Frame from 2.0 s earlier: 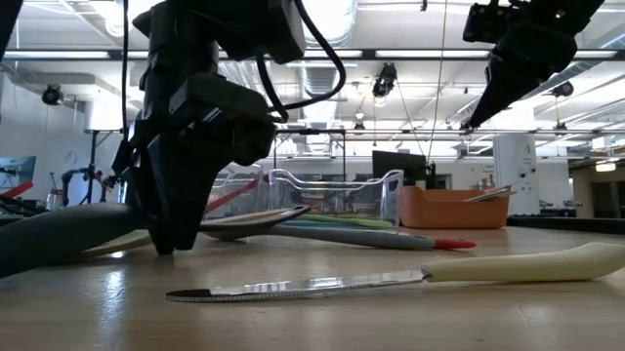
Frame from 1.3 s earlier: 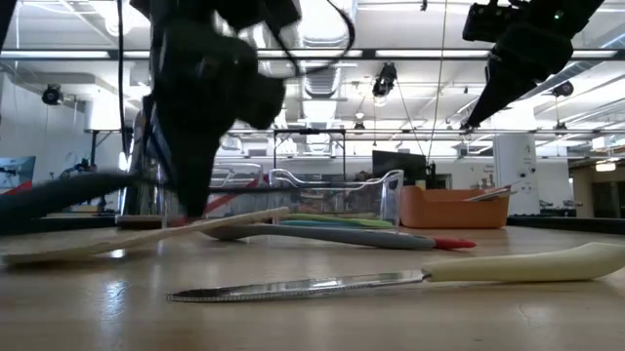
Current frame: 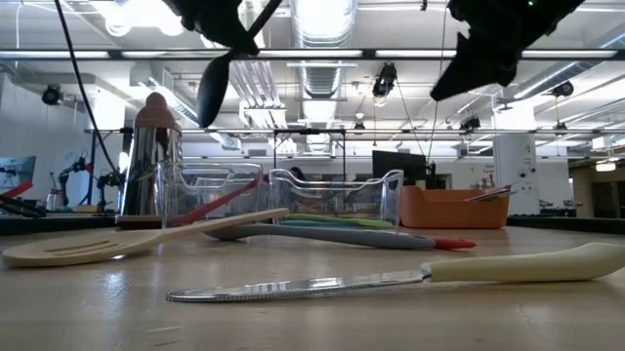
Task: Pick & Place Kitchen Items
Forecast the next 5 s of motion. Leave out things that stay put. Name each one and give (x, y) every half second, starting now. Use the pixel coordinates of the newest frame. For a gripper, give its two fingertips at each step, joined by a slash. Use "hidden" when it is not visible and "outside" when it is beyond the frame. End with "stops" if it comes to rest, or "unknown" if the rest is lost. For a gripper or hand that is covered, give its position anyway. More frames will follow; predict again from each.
black plastic serving spoon: (232, 57) (240, 36) (259, 29) (271, 34) (276, 38) (285, 44) (302, 43) (321, 37) (326, 35) (325, 26) (318, 34)
robot's left gripper: (252, 46)/(256, 48) (243, 42)/(243, 50) (240, 37)/(237, 47) (243, 44)/(240, 53) (244, 47)/(241, 56) (255, 48)/(252, 57) (282, 54)/(278, 63) (287, 42)/(284, 50) (286, 34)/(280, 54) (273, 2)/(267, 34) outside
robot's right gripper: (433, 98)/(435, 99) (394, 50)/(395, 57) outside/(367, 9) (324, 19)/(322, 41) (303, 1)/(305, 30) (313, 23)/(319, 53) (314, 30)/(321, 58) (327, 57)/(328, 61) (335, 66)/(335, 66) (348, 62)/(348, 62) (349, 87)/(349, 87)

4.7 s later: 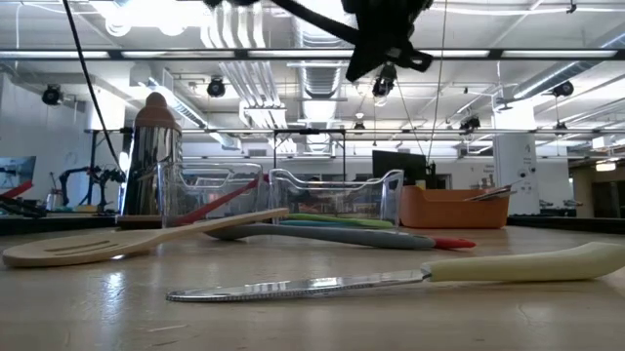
black plastic serving spoon: (324, 22) (314, 42) (309, 53) hidden hidden hidden hidden hidden hidden (269, 31) (244, 66)
robot's left gripper: outside outside outside outside outside outside outside outside outside outside (256, 61)/(257, 61)
robot's right gripper: (351, 78)/(351, 78) (343, 83)/(343, 83) (342, 67)/(342, 67) (331, 7)/(331, 7) outside outside outside outside outside (384, 2)/(384, 19) (386, 32)/(388, 40)

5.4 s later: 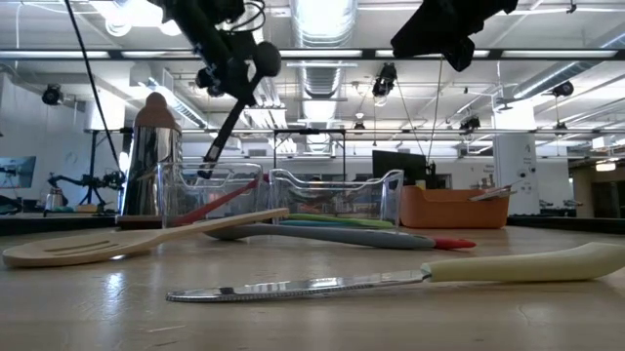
black plastic serving spoon: (240, 105) (241, 137) (236, 151) (231, 165) (226, 177) (225, 185) (224, 194) stops
robot's left gripper: (251, 101)/(252, 101) (253, 133)/(254, 133) (243, 146)/(244, 146) (241, 155)/(242, 155) (241, 174)/(242, 173) (242, 175)/(245, 174) (241, 160)/(249, 157) (229, 122)/(235, 117) (236, 57)/(238, 51) (244, 35)/(244, 28) (259, 76)/(259, 72)
robot's right gripper: (393, 47)/(395, 54) (393, 48)/(395, 55) (393, 47)/(395, 55) (393, 47)/(395, 55) (393, 47)/(395, 55) (393, 48)/(395, 55) (393, 47)/(395, 56) (396, 52)/(398, 60) (395, 51)/(397, 58) (384, 30)/(386, 38) (384, 32)/(385, 38)

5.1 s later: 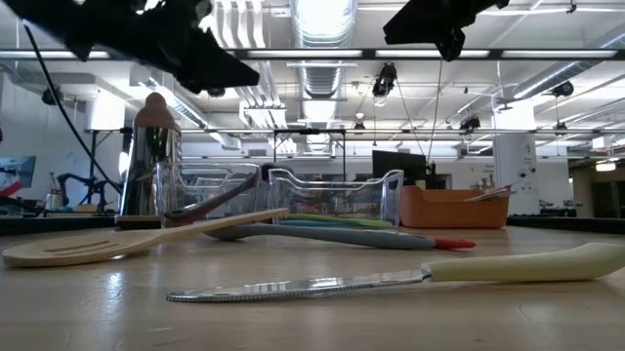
knife with cream handle: (408, 275) (408, 275) (408, 275) (408, 275) (408, 275) (414, 276) (426, 278) stops
robot's left gripper: (257, 78)/(258, 75) (252, 69)/(252, 69) (249, 63)/(250, 63) (248, 73)/(249, 74) (246, 82)/(247, 83) stops
robot's right gripper: (385, 33)/(386, 40) (391, 71)/(393, 81) (373, 127)/(380, 138) (377, 131)/(380, 143) (475, 80)/(459, 114) (562, 153)/(510, 177) outside/(594, 263) outside/(618, 276) outside/(623, 278) outside/(612, 276) outside

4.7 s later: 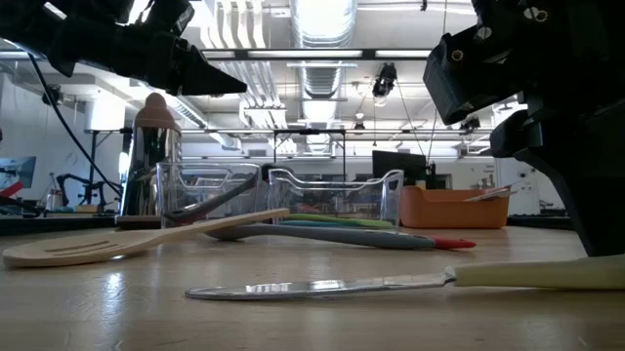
knife with cream handle: (430, 280) (431, 273) (432, 266) (433, 259) (422, 250) (412, 242) (392, 224) (375, 201) (355, 181) (351, 169) (351, 162)
robot's left gripper: (246, 86)/(246, 86) (246, 87)/(246, 86) (238, 101)/(232, 95) (253, 147)/(244, 138) (263, 155)/(252, 145) (264, 174)/(247, 153) (283, 189)/(263, 162) (277, 190)/(260, 159) (260, 192)/(243, 159) (258, 189)/(246, 165) (254, 182)/(254, 181)
robot's right gripper: outside outside outside (608, 292)/(593, 284) (556, 267)/(546, 259) (540, 251)/(532, 244) (528, 238)/(520, 231) (498, 212)/(492, 207) (463, 192)/(459, 187) (437, 180)/(433, 175) (435, 178)/(431, 173)

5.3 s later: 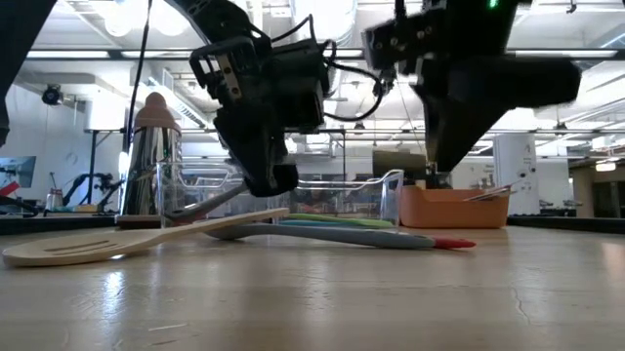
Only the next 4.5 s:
knife with cream handle: (352, 160) (324, 124) (363, 198) (363, 198) (363, 198) (361, 199) (358, 199) (357, 199) stops
robot's left gripper: (256, 180)/(256, 180) (255, 177)/(254, 177) (273, 179)/(273, 179) (275, 182)/(275, 181) (279, 183)/(279, 183) (277, 184)/(277, 184) (270, 183)/(270, 183) (269, 183)/(269, 183) (266, 184)/(266, 184) (261, 184)/(261, 184)
robot's right gripper: (439, 170)/(433, 162) (434, 79)/(430, 69) outside (483, 5)/(488, 19) (489, 67)/(484, 108) (449, 170)/(449, 193) (417, 181)/(418, 203) (397, 186)/(400, 208) (376, 236)/(380, 254) (385, 248)/(386, 250)

